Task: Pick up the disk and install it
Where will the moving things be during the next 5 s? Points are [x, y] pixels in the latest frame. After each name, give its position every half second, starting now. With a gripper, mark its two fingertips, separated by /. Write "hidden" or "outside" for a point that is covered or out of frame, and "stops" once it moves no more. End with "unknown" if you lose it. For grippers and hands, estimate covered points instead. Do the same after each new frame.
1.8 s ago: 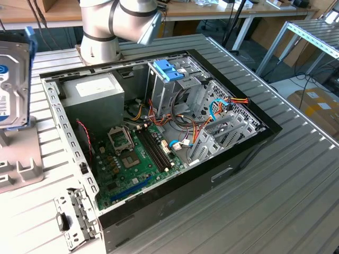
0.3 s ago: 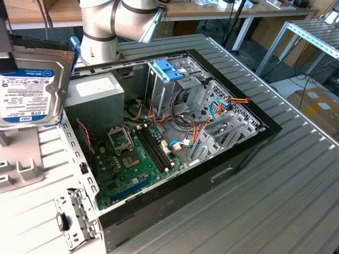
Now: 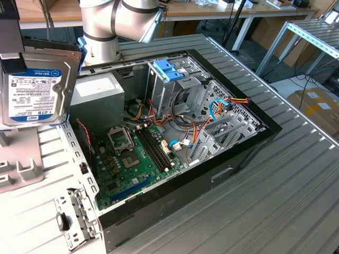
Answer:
hard disk in blue caddy: [34, 85] [37, 86] [42, 87] [45, 88] [46, 89] [41, 90] [36, 92] [31, 93] [27, 94] [26, 93] [24, 92]
gripper: [16, 59]/[20, 74] [21, 62]/[26, 76] [27, 63]/[32, 76] [28, 65]/[33, 78] [26, 66]/[30, 80] [20, 68]/[24, 82] [13, 71]/[17, 85] [4, 74]/[8, 88] outside/[1, 92] outside outside

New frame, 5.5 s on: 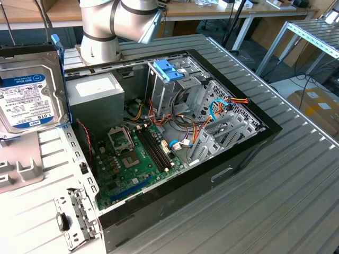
hard disk in blue caddy: [23, 92] [25, 92] [28, 93] [35, 95] [42, 97] [50, 98] [57, 98] [65, 99] [75, 99] [84, 98] [102, 96]
gripper: outside outside outside/[1, 90] [6, 78]/[10, 93] [12, 80]/[17, 95] [20, 81]/[25, 96] [30, 81]/[35, 97] [43, 82]/[49, 97] [54, 81]/[60, 96] [66, 80]/[73, 95] [80, 79]/[87, 93]

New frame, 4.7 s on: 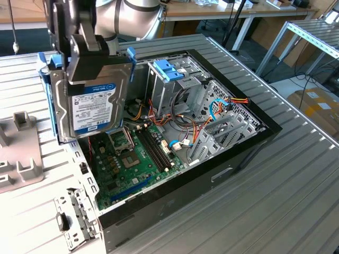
hard disk in blue caddy: [88, 97] [111, 96] [126, 93] [136, 91] [146, 91] [155, 91] [164, 93] [173, 94] [182, 93] [191, 93] [200, 93]
gripper: [72, 80]/[79, 94] [94, 77]/[101, 91] [116, 74]/[123, 86] [126, 72]/[134, 85] [139, 72]/[147, 85] [150, 73]/[159, 85] [161, 74]/[170, 87] [170, 76]/[180, 88] [179, 76]/[189, 88] [189, 74]/[199, 86] [201, 73]/[211, 84]

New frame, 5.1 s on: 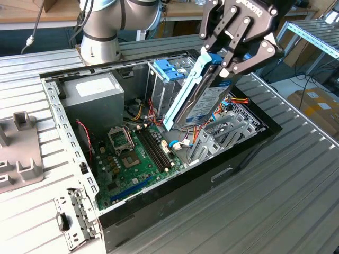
hard disk in blue caddy: [201, 93] [207, 96] [213, 99] [216, 99] [220, 98] [220, 98] [222, 98] [225, 99] [231, 99] [236, 98] [244, 96]
gripper: [203, 73]/[212, 84] [209, 77]/[220, 88] [212, 79]/[223, 91] [217, 79]/[227, 91] [222, 79]/[232, 90] [222, 79]/[232, 90] [223, 79]/[233, 90] [226, 80]/[237, 91] [233, 80]/[243, 91] [240, 79]/[251, 90] [251, 77]/[262, 88]

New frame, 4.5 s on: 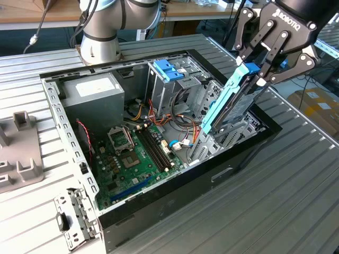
hard disk in blue caddy: [236, 98] [244, 96] [251, 94] [258, 92] [264, 91] [264, 91] [264, 91] [263, 91] [262, 92] [261, 92] [259, 93]
gripper: [240, 79]/[251, 90] [251, 77]/[262, 88] [261, 75]/[272, 85] [268, 73]/[278, 83] [269, 73]/[280, 82] [269, 73]/[280, 82] [269, 73]/[280, 83] [268, 73]/[278, 83] [266, 74]/[276, 84] stops

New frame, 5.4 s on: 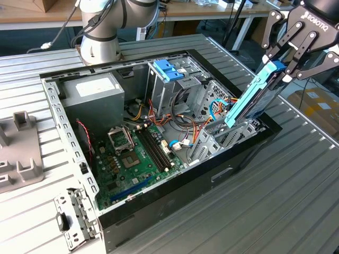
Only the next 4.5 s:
hard disk in blue caddy: [258, 93] [256, 95] [253, 97] [251, 98] [248, 98] [245, 97] [242, 97] [239, 97] [238, 99] [237, 99]
gripper: [262, 76]/[273, 86] [260, 77]/[270, 88] [257, 79]/[268, 89] [255, 80]/[266, 91] [252, 80]/[262, 91] [249, 80]/[259, 90] [246, 81]/[256, 91] [243, 81]/[252, 91] [241, 83]/[250, 93] [239, 85]/[249, 95]

